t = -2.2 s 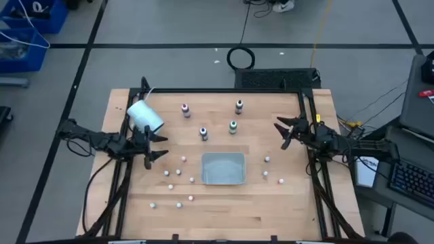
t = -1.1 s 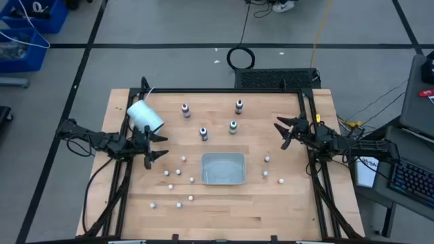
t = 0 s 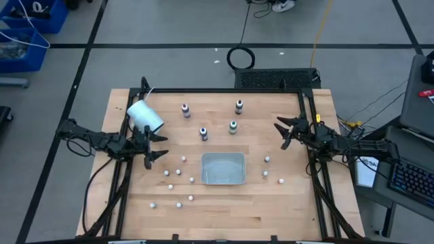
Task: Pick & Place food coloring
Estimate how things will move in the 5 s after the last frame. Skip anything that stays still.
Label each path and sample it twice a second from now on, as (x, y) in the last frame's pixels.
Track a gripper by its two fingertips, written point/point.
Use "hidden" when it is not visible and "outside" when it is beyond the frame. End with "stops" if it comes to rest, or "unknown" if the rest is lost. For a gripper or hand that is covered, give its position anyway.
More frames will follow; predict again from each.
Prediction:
robot's left gripper: (169, 139)/(170, 151) (168, 137)/(169, 149) (166, 130)/(169, 142) stops
robot's right gripper: (273, 124)/(276, 119) (274, 124)/(276, 119) (274, 123)/(277, 119) (273, 125)/(275, 120) (266, 142)/(270, 133) (266, 158)/(271, 149) (266, 163)/(271, 154) (266, 162)/(271, 153) (267, 160)/(270, 153) (268, 158)/(269, 155) (257, 156)/(258, 154)

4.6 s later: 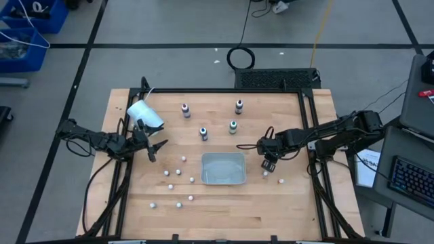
robot's right gripper: (268, 158)/(269, 156) (254, 155)/(254, 153) (238, 155)/(238, 152) (231, 166)/(231, 164) (225, 167)/(224, 165) (226, 169)/(225, 167) (225, 171)/(224, 165) (236, 165)/(237, 157) (264, 168)/(267, 161) (263, 173)/(267, 167) (264, 175)/(267, 169)

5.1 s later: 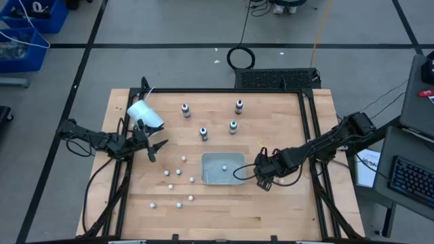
robot's right gripper: (264, 175)/(267, 169) (265, 176)/(268, 171) (265, 175)/(268, 170) (267, 174)/(269, 171) (265, 174)/(266, 173) (262, 172)/(265, 166) (259, 170)/(261, 165) (258, 170)/(260, 164) stops

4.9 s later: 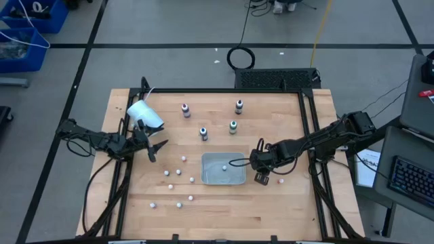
robot's right gripper: (258, 170)/(259, 167) (255, 168)/(255, 166) (243, 154)/(244, 152) (229, 168)/(229, 165) (230, 168)/(230, 166) (230, 168)/(229, 166) (229, 170)/(228, 166) (232, 168)/(233, 162) (273, 178)/(276, 173) (281, 183)/(284, 177) (281, 182)/(284, 177)

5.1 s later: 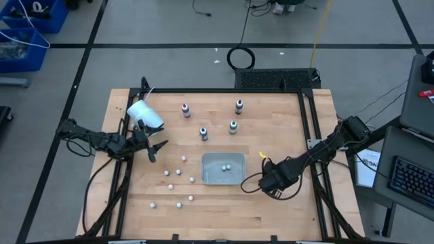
robot's right gripper: (281, 182)/(284, 177) (281, 180)/(282, 179) (287, 191)/(288, 189) (299, 216)/(302, 214) (309, 235)/(312, 233) (319, 232)/(322, 230) (312, 213)/(315, 212) (310, 212)/(310, 211) (302, 212)/(302, 212) (279, 209)/(279, 209) (260, 178)/(260, 178)

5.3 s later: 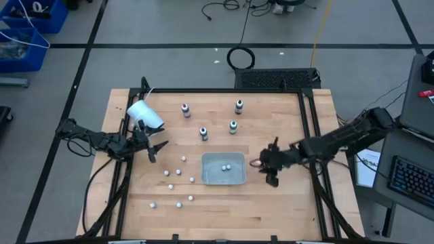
small red food coloring bottle with white cap: (258, 163) (260, 157) (259, 158) (260, 158) (260, 158) (257, 155) (250, 150) (233, 142) (222, 145) stops
robot's left gripper: (166, 129)/(169, 141) (166, 129)/(169, 141) (166, 130)/(169, 141) (166, 130)/(170, 141) (166, 130)/(170, 141) (166, 130)/(170, 141) (166, 129)/(169, 140) (171, 132)/(173, 144) (201, 135)/(203, 148) (221, 142)/(221, 156) (221, 138)/(221, 152)
robot's right gripper: (259, 170)/(259, 167) (263, 159)/(264, 152) (261, 162)/(261, 156) (262, 164)/(263, 159) (264, 164)/(265, 160) (264, 163)/(265, 161) (253, 152)/(254, 150) (231, 143)/(231, 141) (220, 147)/(220, 145) stops

